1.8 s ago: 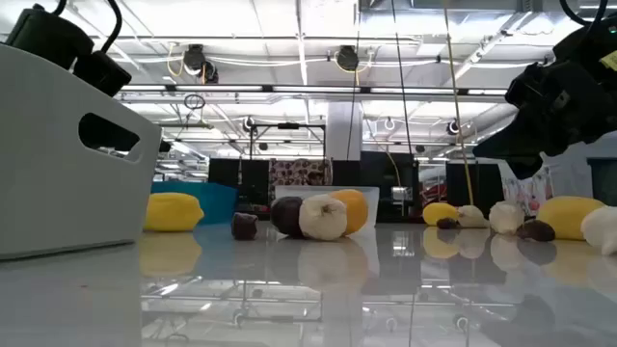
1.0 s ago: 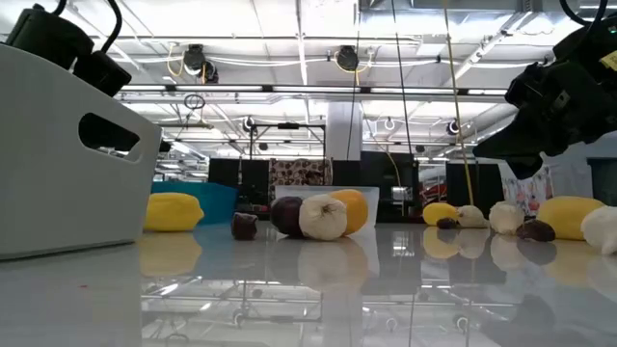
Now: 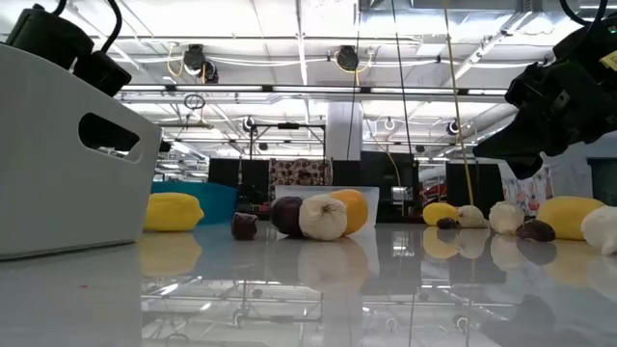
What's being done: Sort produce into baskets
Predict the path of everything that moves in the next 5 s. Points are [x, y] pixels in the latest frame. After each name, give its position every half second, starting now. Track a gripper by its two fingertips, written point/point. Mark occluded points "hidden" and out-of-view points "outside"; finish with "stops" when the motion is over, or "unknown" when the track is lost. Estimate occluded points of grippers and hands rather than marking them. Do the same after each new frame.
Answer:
stubby dark purple vegetable: [244, 227] [244, 227] [244, 227] [244, 227] [244, 227] [244, 227] [244, 227] [244, 227] [244, 227] [244, 227] [220, 226]
robot's left gripper: [169, 150]/[160, 147] [169, 150]/[160, 147] [169, 150]/[160, 147] [172, 150]/[165, 150] [173, 144]/[166, 146] [175, 138]/[172, 128] [196, 78]/[191, 62] [269, 90]/[263, 78] [313, 150]/[326, 135] [305, 207]/[320, 198] [302, 224]/[318, 217]
robot's right gripper: [474, 153]/[474, 153] [474, 153]/[474, 153] [474, 153]/[474, 153] [472, 149]/[472, 149] [456, 82]/[456, 83] [453, 75]/[453, 75] [447, 88]/[447, 89] [456, 65]/[456, 66] [459, 59]/[459, 59] stops

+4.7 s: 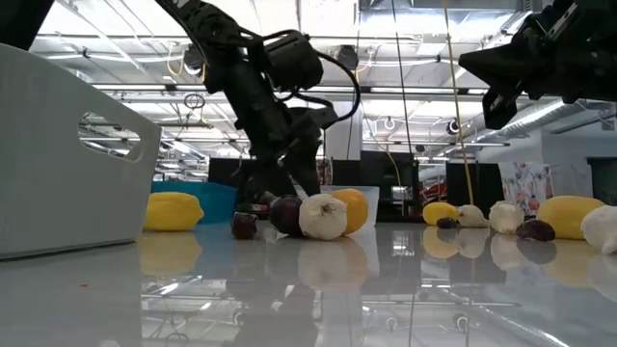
large purple eggplant: [290, 216] [274, 214] [258, 213] [255, 148] [206, 118] [171, 144] [168, 166] hidden hidden hidden hidden
stubby dark purple vegetable: [244, 227] [204, 226] [165, 226] stops
white garlic bulb: [323, 217] [331, 217] [339, 217] stops
robot's left gripper: [302, 211]/[318, 203] [302, 230]/[317, 224] [308, 227]/[315, 224] [322, 154]/[326, 151] [234, 119]/[237, 120] [207, 153]/[211, 154] [203, 171]/[209, 172] [200, 172]/[211, 175] [220, 156]/[231, 153] [232, 103]/[234, 84] [256, 67]/[243, 34]

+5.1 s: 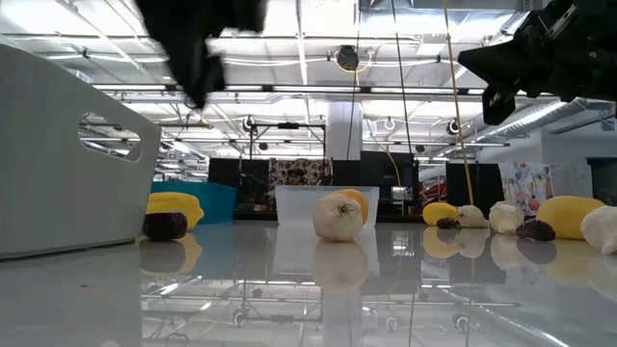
slender dark purple vegetable: hidden hidden hidden hidden hidden [157, 152] [177, 147] [204, 140] [187, 163] hidden hidden
robot's left gripper: [198, 115]/[190, 94] [132, 171]/[114, 168] [143, 197]/[124, 196] [126, 215]/[106, 217] [127, 225]/[110, 228] [147, 188]/[144, 187] [209, 117]/[207, 117] [217, 142]/[217, 143] [199, 162]/[200, 163] [202, 160]/[205, 163] [227, 154]/[229, 152]
robot's right gripper: [458, 57]/[458, 57] [458, 57]/[458, 58] [458, 59]/[457, 60] [434, 75]/[433, 75] [420, 78]/[420, 78] [420, 74]/[420, 74] [420, 74]/[420, 74] [388, 100]/[388, 100] [355, 127]/[355, 127] [355, 128]/[355, 128] [371, 138]/[371, 138]

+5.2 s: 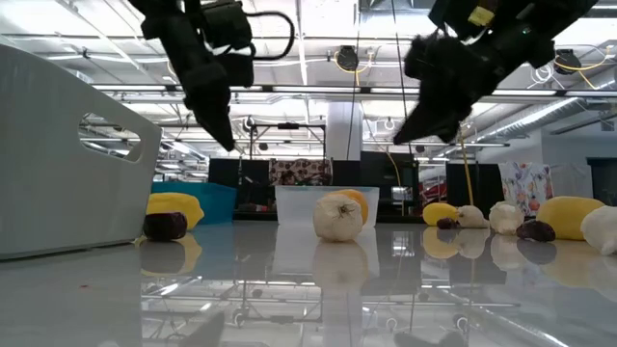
small dark purple vegetable: [447, 223] [444, 222] [440, 221] [410, 220] [390, 220] [390, 220] [390, 220] [390, 220] [390, 220] [390, 220] [387, 206]
robot's left gripper: [232, 149]/[233, 146] [253, 117]/[248, 113] [242, 38]/[245, 30] [245, 62]/[247, 57] [245, 62]/[247, 58] [245, 68]/[246, 63] [242, 89]/[243, 84] [242, 88]/[244, 85] [241, 92]/[243, 89] stops
robot's right gripper: [395, 142]/[395, 142] [447, 167]/[444, 167] [468, 220]/[451, 213] [450, 200]/[435, 195] [401, 179]/[407, 177] [400, 197]/[406, 196] [391, 208]/[397, 206] [391, 214]/[398, 213] [395, 222]/[403, 220] [398, 225]/[402, 224] [402, 222]/[402, 222]

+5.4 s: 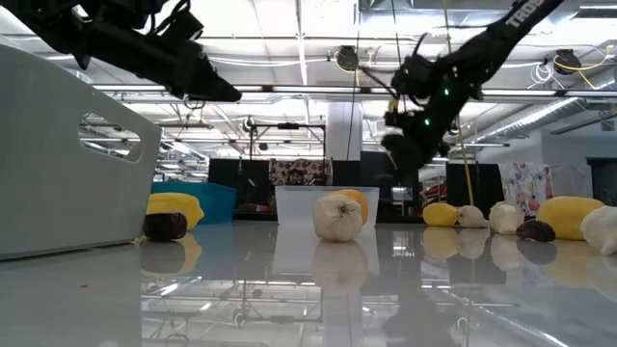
small dark purple vegetable: [385, 178] [302, 141] [223, 153] hidden hidden hidden hidden hidden hidden hidden hidden
robot's left gripper: [237, 98]/[241, 96] [220, 111]/[228, 111] [168, 134]/[180, 138] [166, 136]/[177, 140] [172, 135]/[183, 139] [208, 125]/[216, 124] [207, 133]/[214, 131] stops
robot's right gripper: [394, 181]/[394, 181] [309, 134]/[309, 134] [224, 163]/[224, 163] [203, 170]/[206, 170] [250, 134]/[256, 136] [373, 108]/[373, 115] [462, 131]/[462, 140] [512, 207]/[534, 206] [503, 211]/[526, 211] [516, 234]/[532, 230] [506, 232]/[509, 232]

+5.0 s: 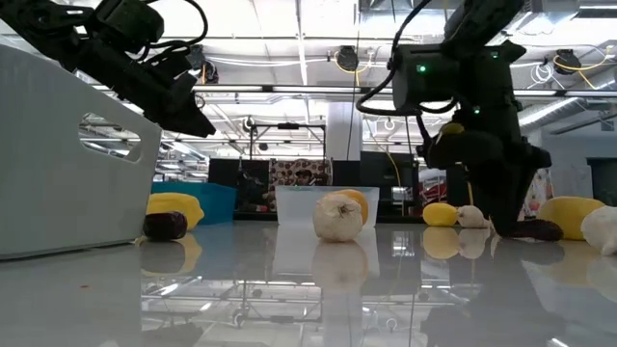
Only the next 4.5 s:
oblong dark purple vegetable: [533, 229] [364, 160] [250, 133] hidden hidden hidden hidden hidden hidden hidden
robot's left gripper: [209, 134]/[215, 131] [209, 134]/[215, 131] [192, 138]/[202, 137] [173, 145]/[183, 148] [170, 149]/[181, 152] [201, 147]/[207, 144] [218, 125]/[223, 120] stops
robot's right gripper: [506, 232]/[509, 232] [368, 175]/[368, 175] [249, 107]/[249, 107] [202, 141]/[205, 144] [235, 123]/[243, 130] [316, 76]/[322, 85] [305, 99]/[301, 110] [233, 106]/[232, 116] [199, 165]/[205, 169] [156, 214]/[179, 207]

